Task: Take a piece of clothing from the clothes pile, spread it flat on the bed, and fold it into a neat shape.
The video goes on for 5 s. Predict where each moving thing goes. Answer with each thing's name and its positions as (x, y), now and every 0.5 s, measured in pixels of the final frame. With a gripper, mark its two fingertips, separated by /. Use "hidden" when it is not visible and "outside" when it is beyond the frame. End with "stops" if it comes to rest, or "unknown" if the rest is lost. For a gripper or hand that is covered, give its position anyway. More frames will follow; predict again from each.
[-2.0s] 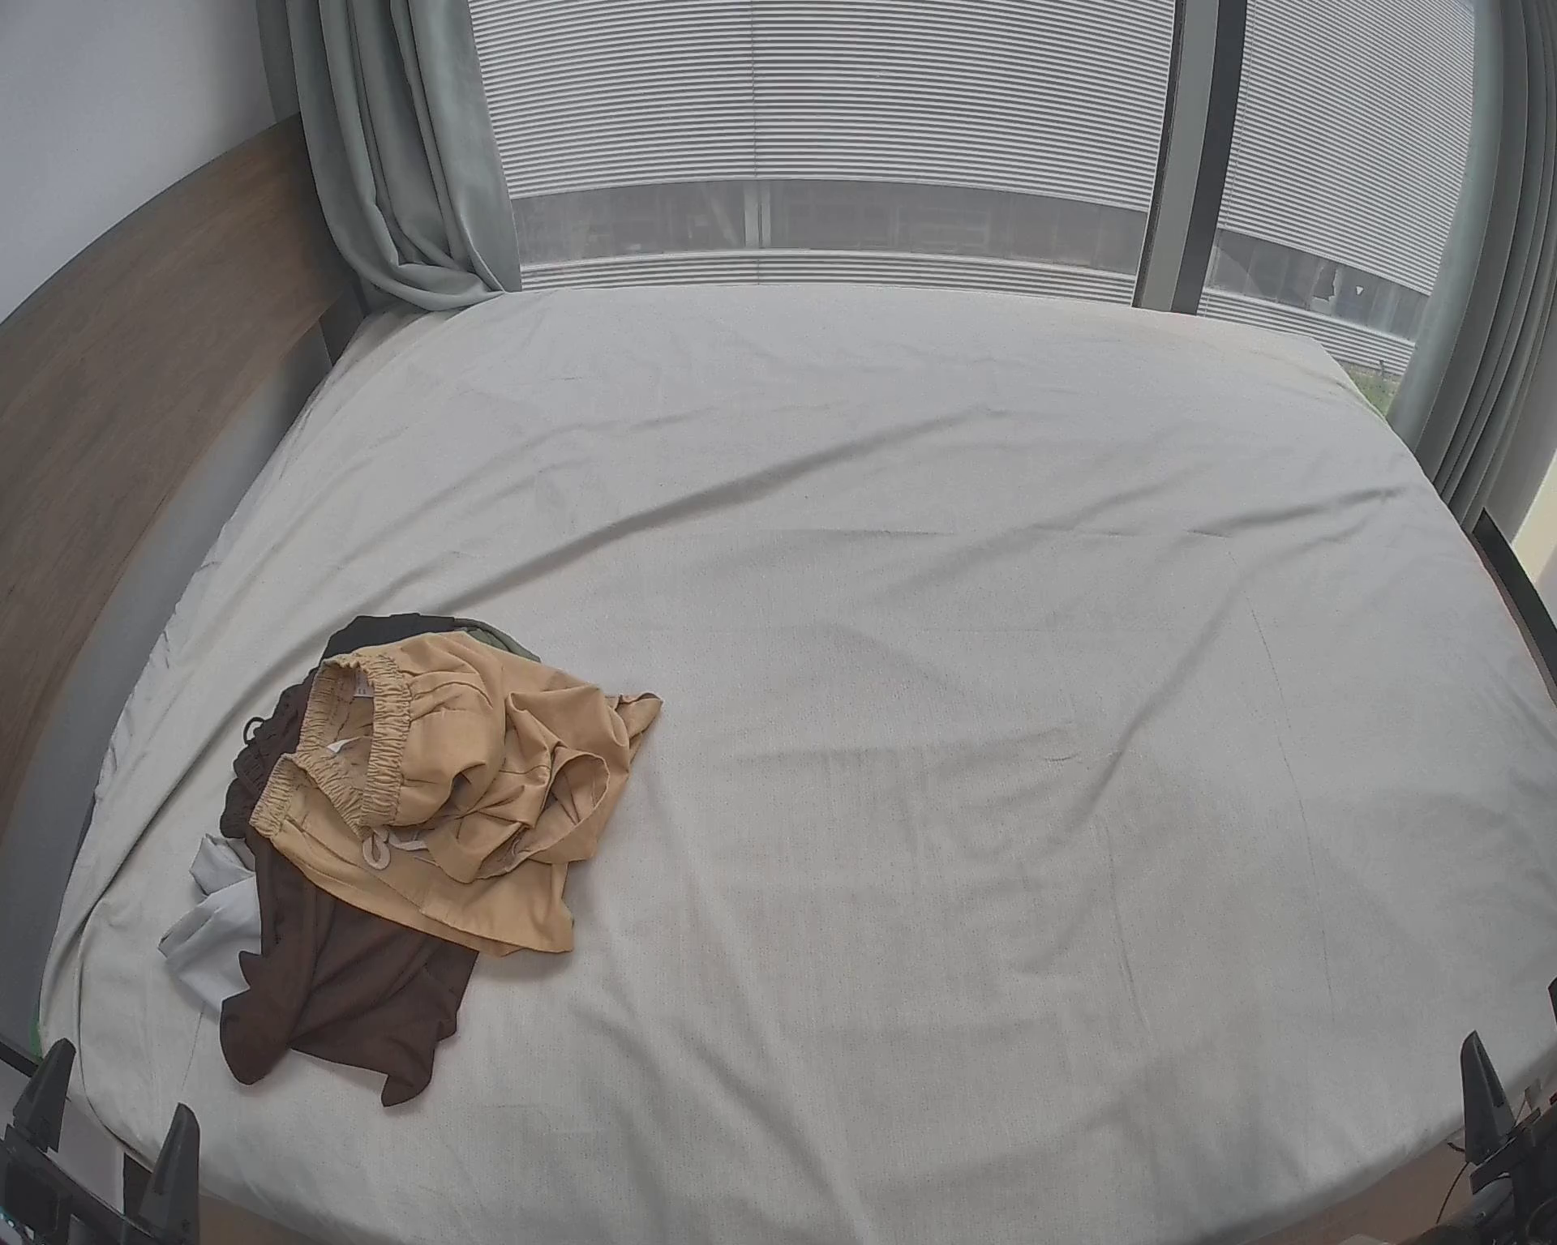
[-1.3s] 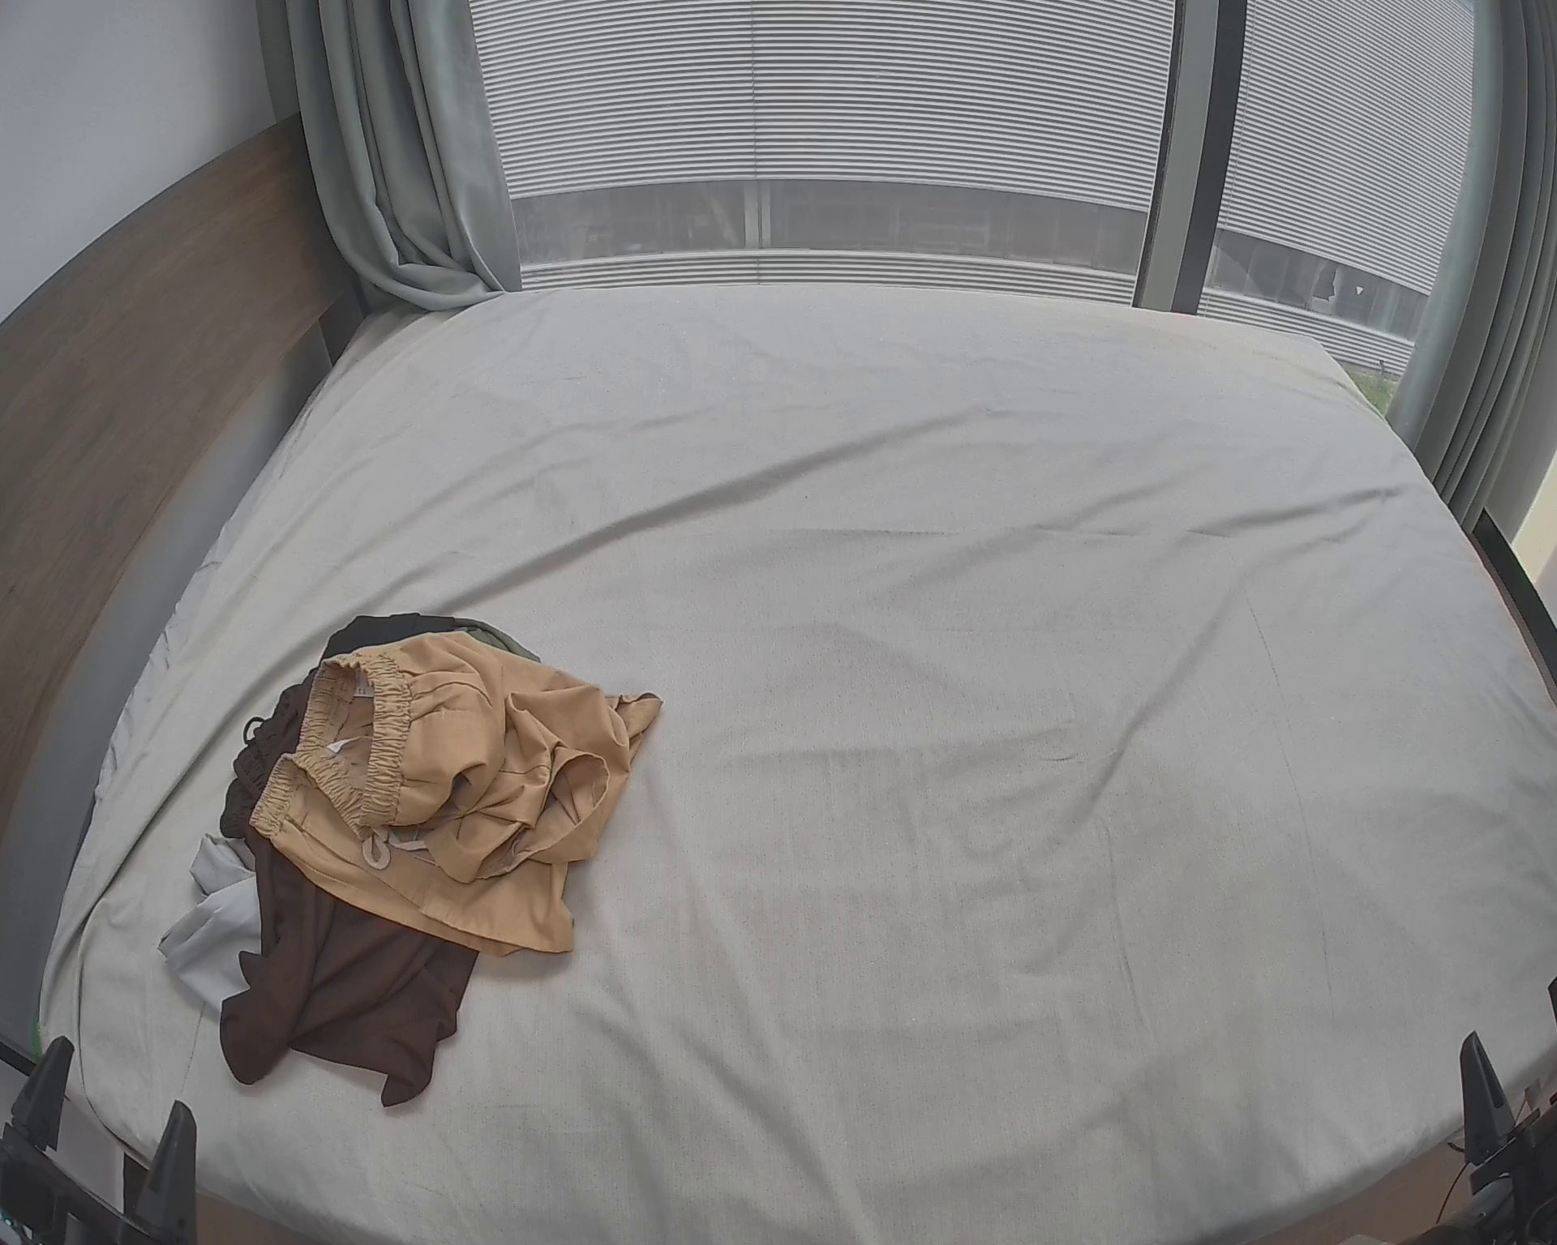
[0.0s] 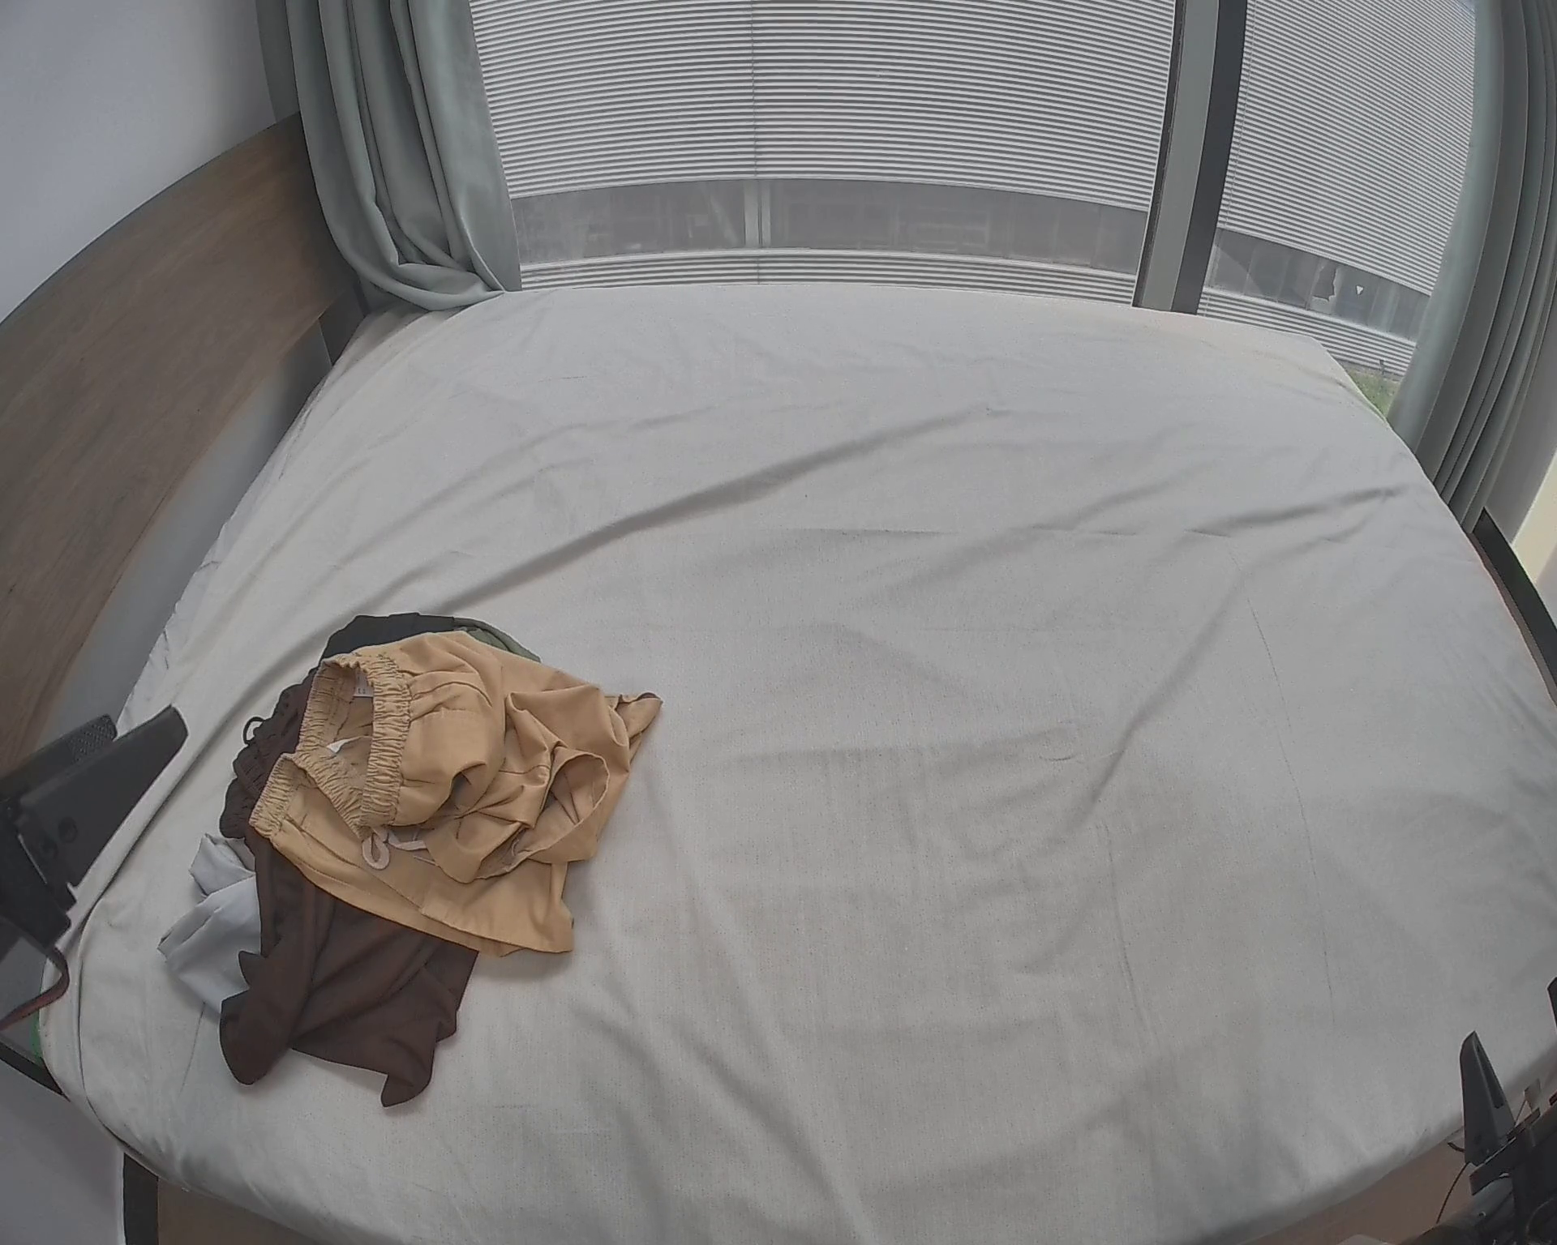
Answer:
robot's left gripper: (105, 720)/(167, 719) (174, 611)/(253, 576) (262, 616)/(342, 561) (281, 638)/(351, 575) (298, 677)/(363, 617) (325, 699)/(390, 644) (350, 716)/(414, 663) (375, 721)/(440, 671) (403, 719)/(469, 671) (432, 707)/(444, 698) (434, 706)/(437, 702)

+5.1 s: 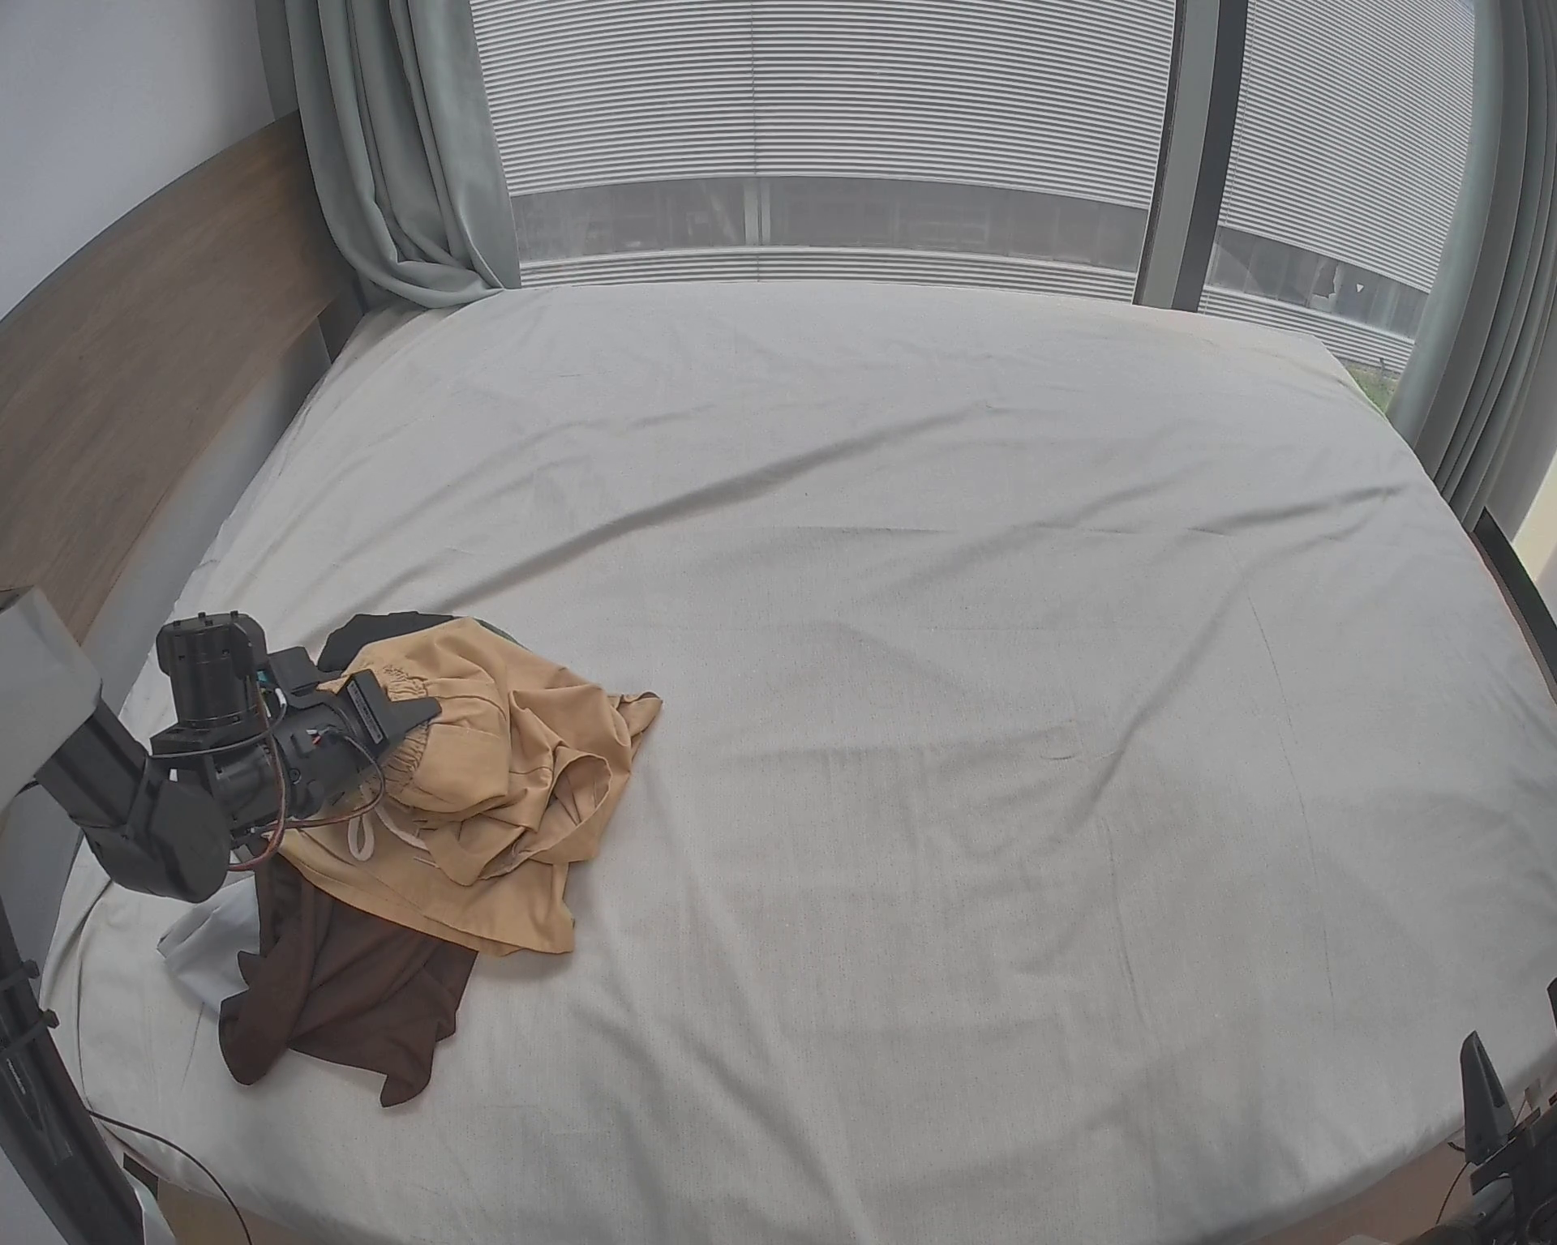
tan drawstring shorts: (462, 785) (468, 783) (479, 791) (504, 795) (560, 807) (645, 826) (727, 826) (822, 850) (940, 855) (1022, 821) (954, 800)
robot's left gripper: (432, 707)/(436, 704) (426, 662)/(428, 658) (451, 672)/(453, 668) (489, 647)/(491, 641) (576, 637)/(577, 629) (663, 610)/(663, 601) (806, 532)/(807, 521) (984, 549)/(986, 538) (1143, 499)/(1144, 486) (1217, 324)/(1214, 308) (948, 461)/(947, 449)

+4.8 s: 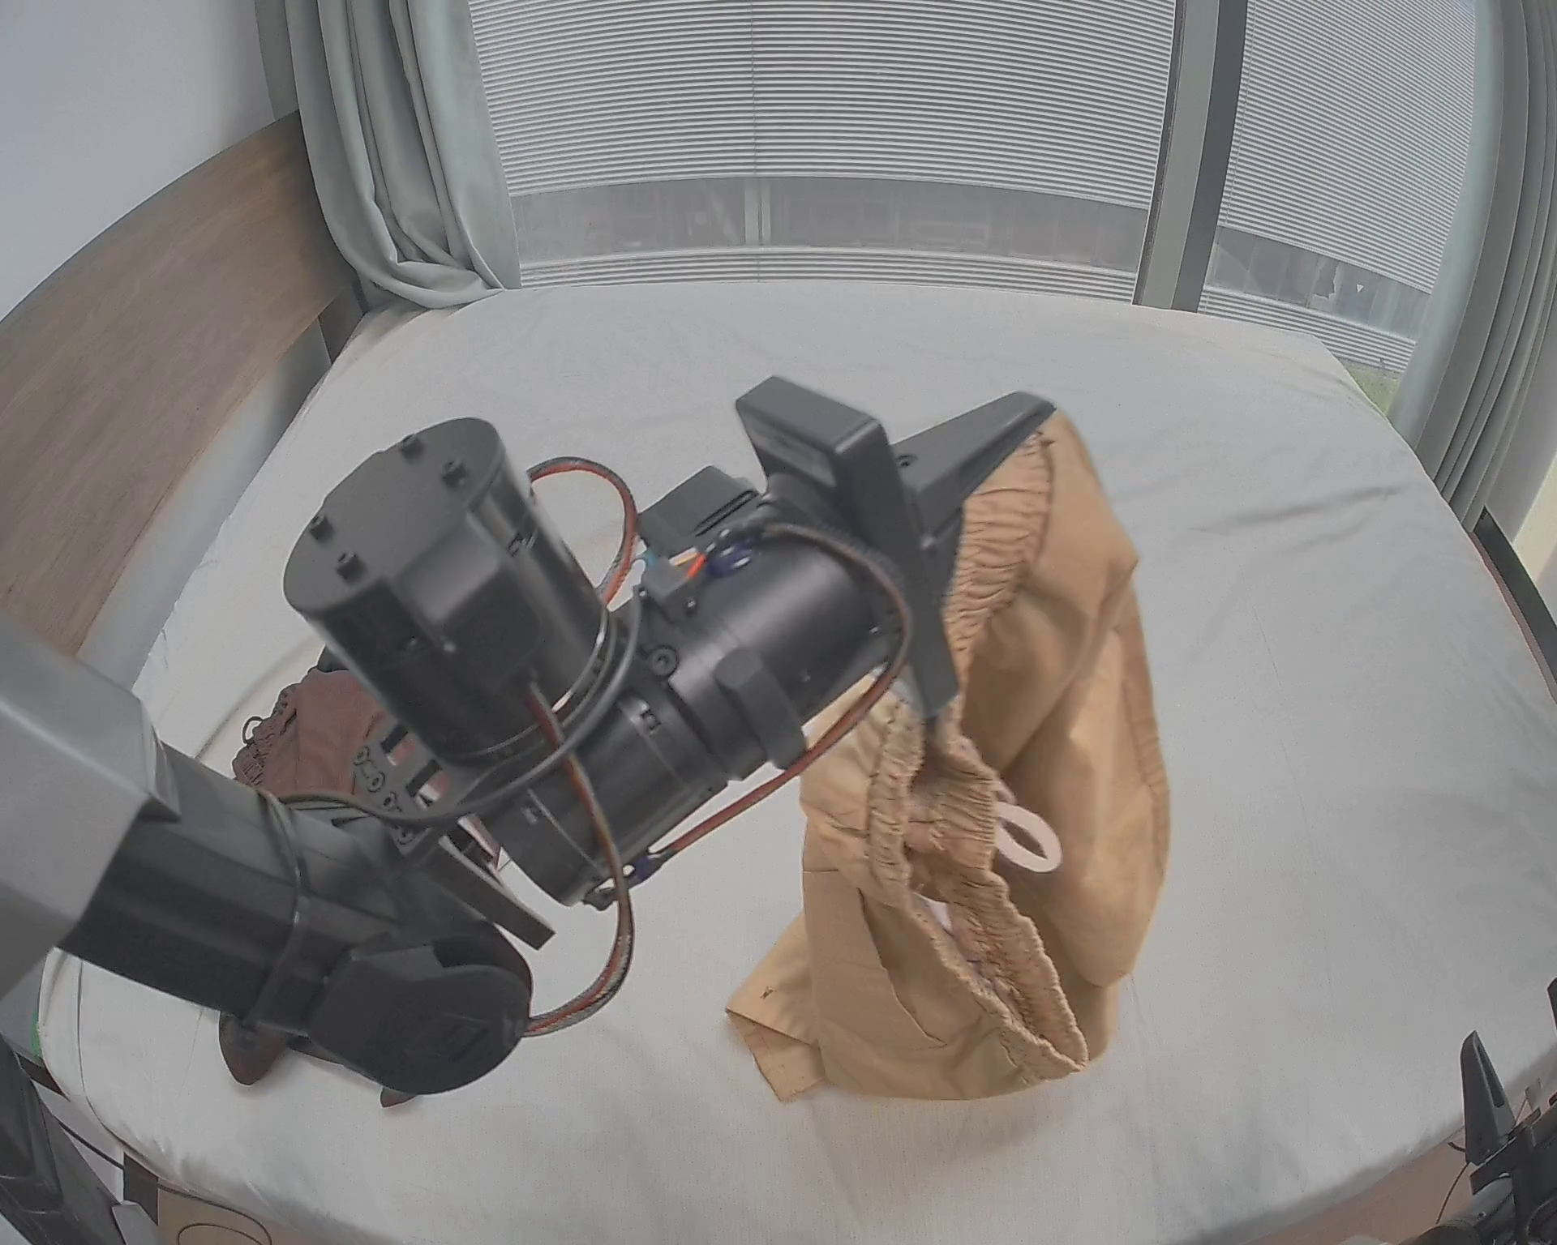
tan drawstring shorts: (983, 790) (896, 820) (808, 849) (741, 874) (727, 886) (725, 907) stops
robot's left gripper: (1051, 410)/(1049, 397) (784, 551)/(784, 543) (655, 630)/(656, 624) (560, 651)/(562, 647) (506, 704)/(509, 700) (485, 770)/(489, 768) stops
robot's right gripper: (1478, 1028)/(1555, 979) (1478, 1028)/(1555, 979) (1477, 1028)/(1555, 979) (1477, 1028)/(1555, 979) (1477, 1029)/(1555, 979) (1477, 1029)/(1555, 978) (1479, 1026)/outside (1555, 925)/outside (1478, 769)/(1509, 749) (1272, 685)/(1336, 685) (1141, 733)/(1214, 747)

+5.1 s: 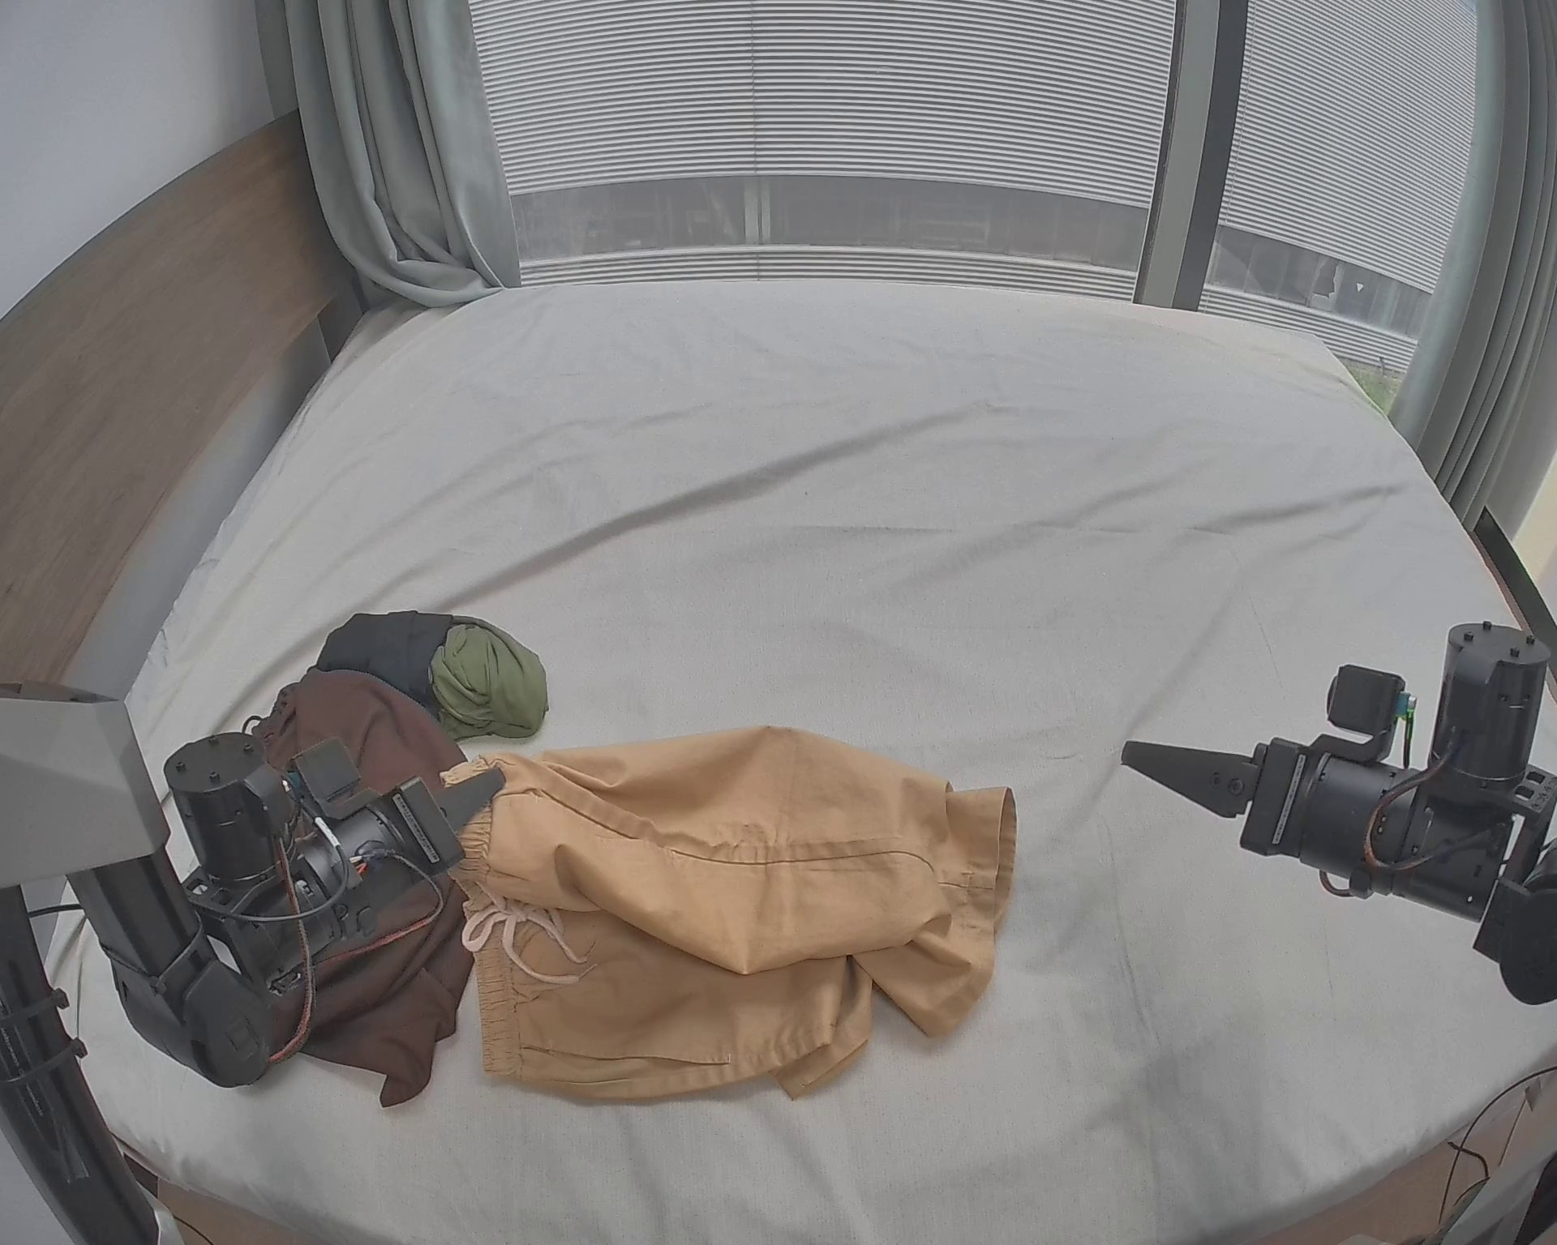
robot's right gripper: (1132, 742)/(1206, 757) (1085, 763)/(1162, 776) (1040, 776)/(1115, 792) (974, 832)/(1051, 841) (947, 860)/(1024, 869) (930, 862)/(1003, 873) (963, 871)/(967, 871) (1018, 876)/(1020, 877) (1025, 871)/(1030, 872) (948, 877)/(993, 885) (955, 885)/(969, 887)

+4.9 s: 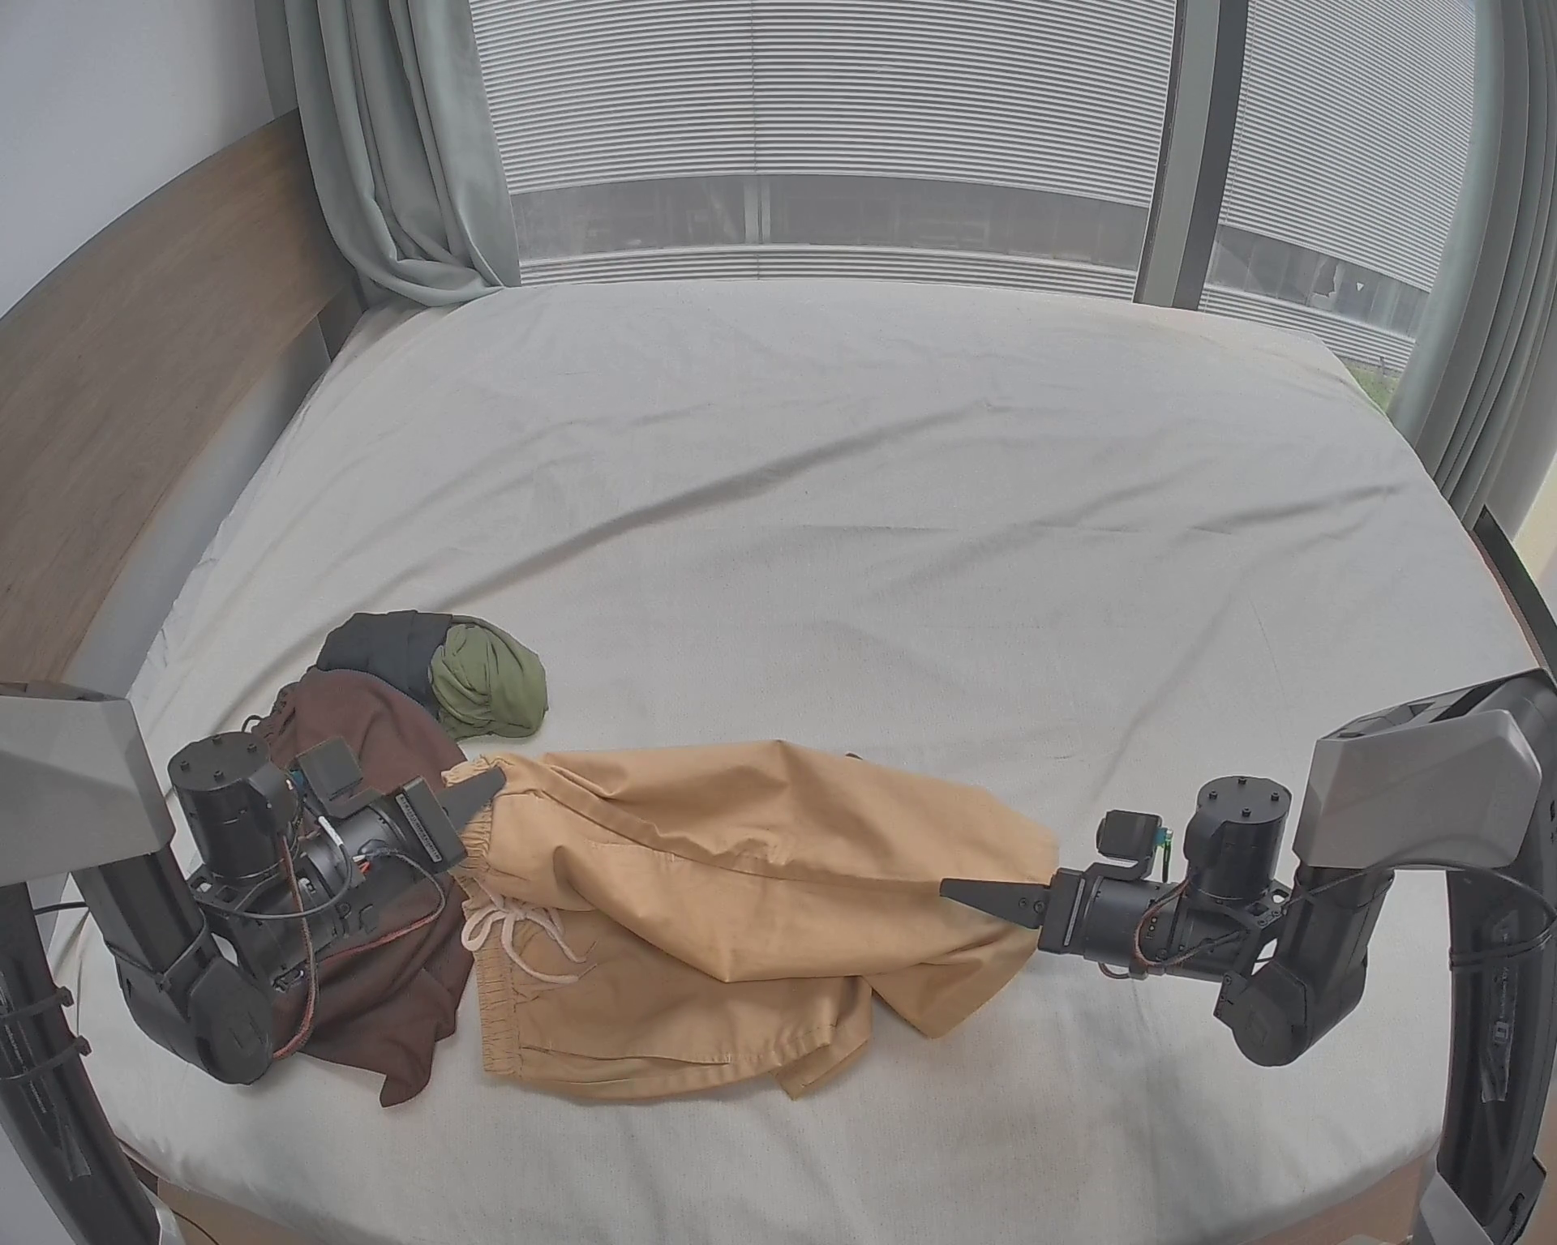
tan drawstring shorts: (737, 912) (737, 909) (737, 900) (744, 878) (759, 861) (772, 848) (782, 834) (781, 828) (777, 823) (766, 810) (762, 790)
robot's left gripper: (495, 775)/(499, 773) (499, 766)/(503, 764) (507, 747)/(511, 745) (504, 712)/(507, 710) (510, 699)/(513, 698) (500, 695)/(504, 694) (501, 708)/(505, 707) (497, 710)/(500, 710) (481, 684)/(484, 684) (464, 658)/(467, 657) (482, 621)/(486, 620)
robot's right gripper: (945, 879)/(978, 885) (973, 887)/(976, 887) (1013, 844)/(1015, 844) (1051, 789)/(1053, 790) (1114, 734)/(1115, 735) (1172, 687)/(1172, 688) (1207, 646)/(1208, 647) (1223, 638)/(1223, 639) (1214, 649)/(1215, 651) (1181, 640)/(1182, 642) (1136, 608)/(1137, 610)

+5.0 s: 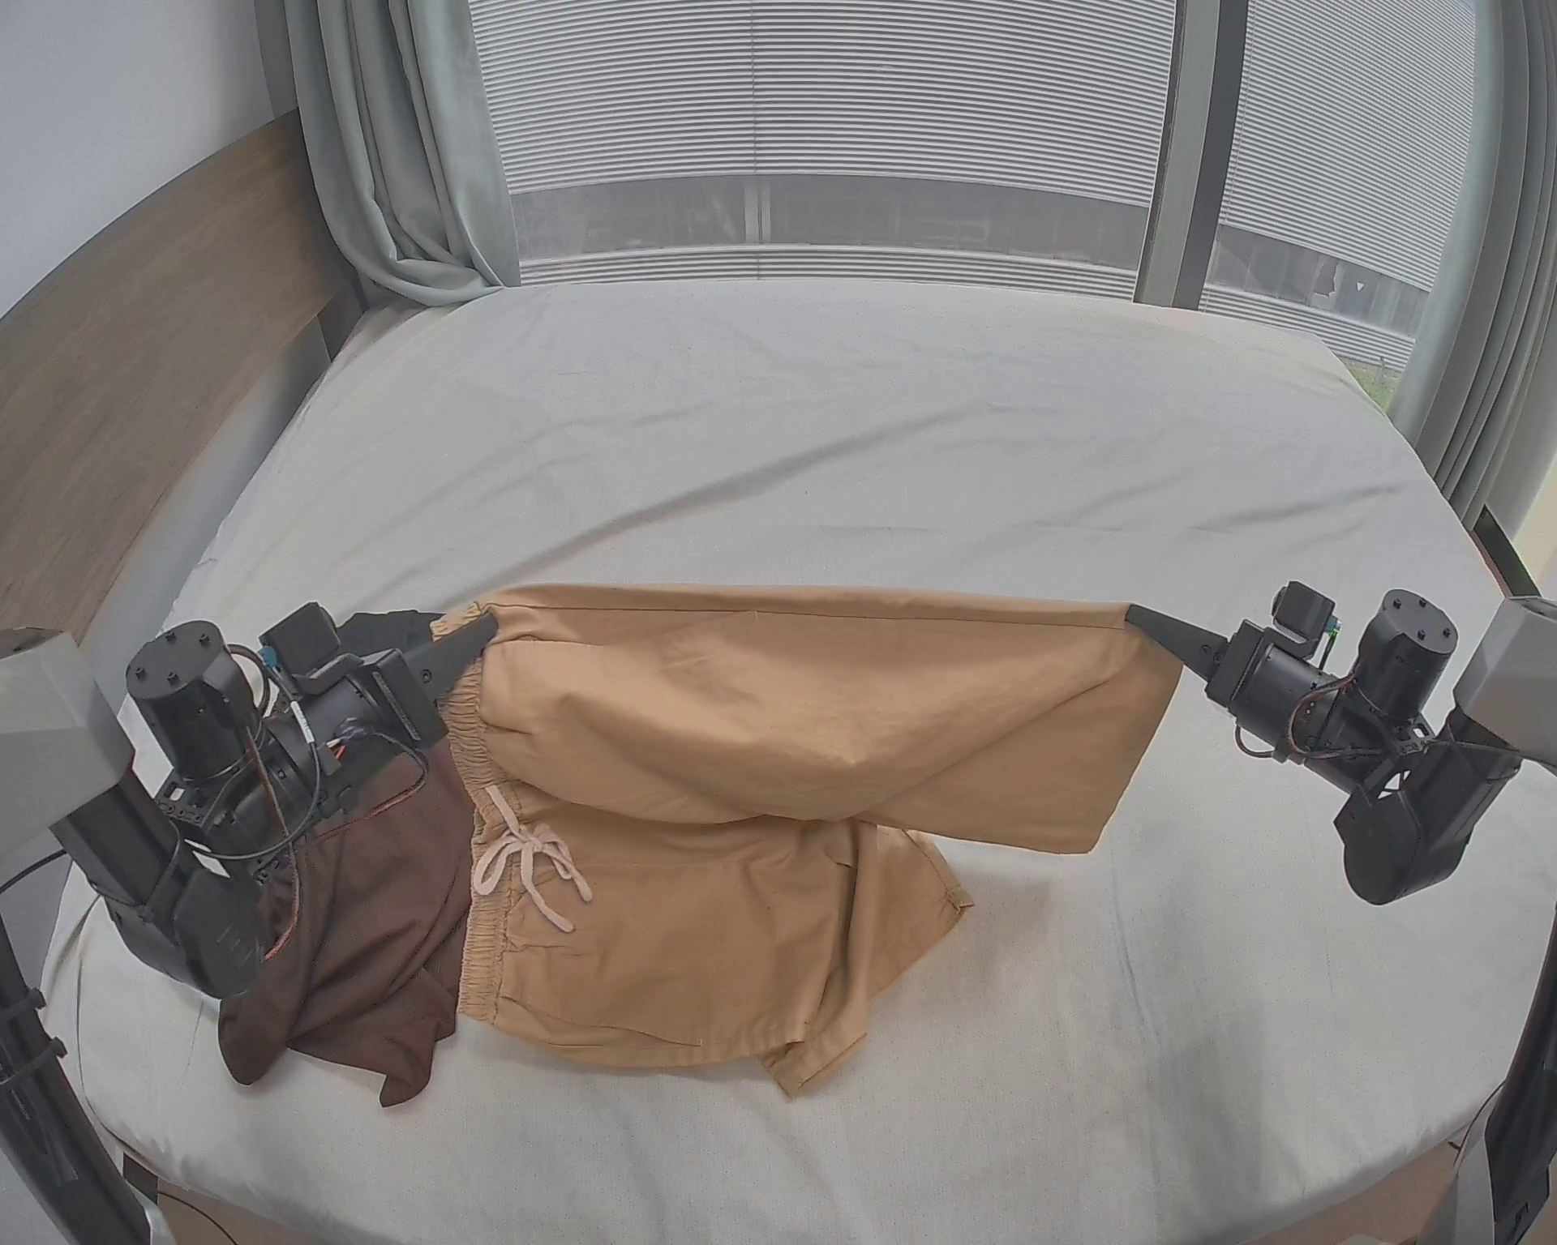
tan drawstring shorts: (762, 790) (752, 790) (737, 804) (721, 819) (717, 833) (719, 845) stops
robot's left gripper: (482, 621)/(486, 620) (502, 607)/(506, 605) (497, 605)/(501, 603) (488, 602)/(507, 593) (457, 600)/(519, 563) (429, 705)/(498, 674) (423, 761)/(491, 736) (403, 813)/(485, 820) (406, 827)/(488, 834) stops
robot's right gripper: (1136, 608)/(1137, 610) (1101, 602)/(1102, 603) (1080, 610)/(1081, 611) (1069, 588)/(1083, 599) (1052, 649)/(1087, 671) (997, 774)/(1043, 779) (976, 813)/(1027, 812) (972, 842)/(1026, 836) (948, 881)/(1004, 874) (913, 904)/(976, 896) (947, 897)/(950, 896)

